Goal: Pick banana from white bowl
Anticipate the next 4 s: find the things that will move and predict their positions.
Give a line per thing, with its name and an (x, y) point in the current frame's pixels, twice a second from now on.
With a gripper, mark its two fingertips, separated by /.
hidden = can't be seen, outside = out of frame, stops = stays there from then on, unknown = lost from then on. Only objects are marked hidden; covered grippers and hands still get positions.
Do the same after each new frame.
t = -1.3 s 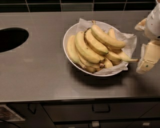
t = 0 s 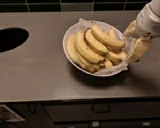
yellow banana: (107, 38) (107, 38) (107, 38) (107, 38) (107, 38) (107, 39) (107, 37) (108, 34) (113, 29)
white robot gripper with cream fingers: (124, 35)/(127, 61) (119, 33)/(124, 57) (116, 34)/(120, 55) (114, 36)/(118, 56) (113, 38)/(116, 55) (114, 39)/(115, 53) (115, 36)/(115, 49) (116, 31)/(117, 45) (121, 25)/(122, 40)

